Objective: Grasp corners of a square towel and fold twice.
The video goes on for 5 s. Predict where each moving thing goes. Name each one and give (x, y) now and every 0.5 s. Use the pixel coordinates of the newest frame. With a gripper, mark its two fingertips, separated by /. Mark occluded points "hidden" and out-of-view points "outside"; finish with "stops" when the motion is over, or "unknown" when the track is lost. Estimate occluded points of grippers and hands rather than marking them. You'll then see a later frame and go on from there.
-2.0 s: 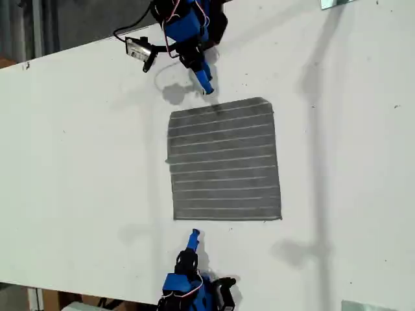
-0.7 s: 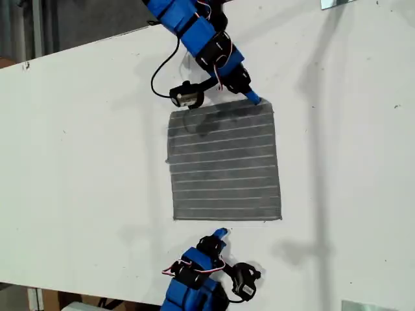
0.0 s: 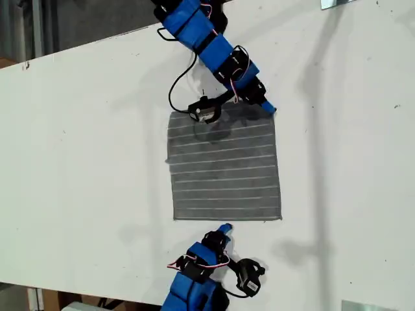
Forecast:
gray striped towel: (224, 161) (223, 159) (223, 159) (223, 159) (223, 159) (226, 158) (226, 159) (221, 161) (212, 161) (201, 161) (191, 161)
left gripper: (230, 225)/(229, 240) (233, 226)/(231, 240) (253, 206)/(249, 221) (270, 204)/(264, 220) (279, 202)/(272, 217) (283, 200)/(277, 213) (277, 205)/(275, 210) (265, 205)/(264, 209) (237, 207)/(236, 211) (208, 210)/(207, 214) (179, 213)/(178, 216)
right gripper: (274, 111)/(261, 100) (263, 106)/(258, 102) (264, 107)/(260, 104) (264, 108)/(261, 104) (265, 108)/(262, 104) (268, 107)/(265, 104) (270, 109)/(267, 106) (250, 114)/(248, 110) (225, 115)/(224, 111) (200, 116)/(199, 112) (175, 117)/(174, 112)

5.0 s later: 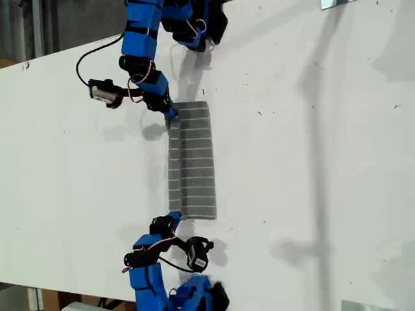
gray striped towel: (191, 161) (192, 160) (192, 160) (192, 160) (192, 160) (192, 160) (192, 160) (187, 153) (178, 133) (176, 128) (177, 141)
left gripper: (179, 213)/(178, 216) (185, 213)/(184, 216) (192, 213)/(191, 216) (198, 212)/(197, 217) (202, 206)/(200, 222) (196, 205)/(195, 229) (193, 211)/(194, 233) (194, 214)/(195, 235) (194, 219)/(196, 239) (191, 225)/(194, 245) (188, 227)/(193, 246)
right gripper: (175, 117)/(174, 112) (182, 115)/(182, 111) (189, 114)/(189, 109) (196, 112)/(196, 108) (204, 114)/(197, 99) (199, 117)/(192, 97) (197, 120)/(189, 100) (192, 115)/(188, 103) (181, 94)/(180, 88) (171, 93)/(171, 84) (165, 121)/(165, 115)

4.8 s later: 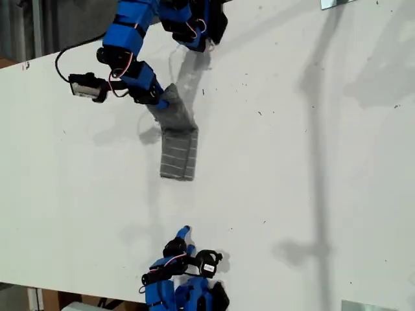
gray striped towel: (176, 135) (178, 149) (178, 153) (177, 156) (177, 157) (177, 157) (177, 157) (177, 157) (181, 159) stops
right gripper: (166, 106)/(166, 99) (165, 142)/(165, 138) (168, 156)/(167, 152) (171, 169)/(168, 159) (166, 158)/(163, 144) (165, 150)/(160, 136) (167, 153)/(161, 140) (174, 154)/(167, 143) (187, 156)/(178, 146) (192, 157)/(183, 147) (185, 149)/(177, 137)

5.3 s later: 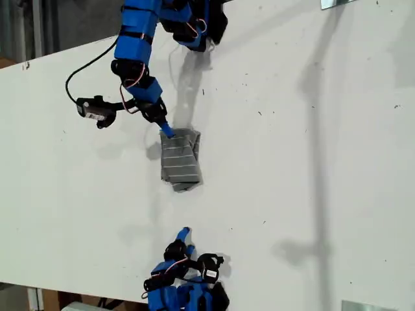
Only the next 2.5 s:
left gripper: (187, 229)/(193, 246) (187, 229)/(192, 246) (184, 230)/(190, 245) (188, 232)/(193, 244) (197, 233)/(199, 243) (202, 234)/(202, 242)
right gripper: (172, 136)/(167, 122) (176, 106)/(178, 92) (180, 98)/(187, 85) (181, 97)/(189, 84) (178, 96)/(186, 83) (176, 96)/(185, 82)

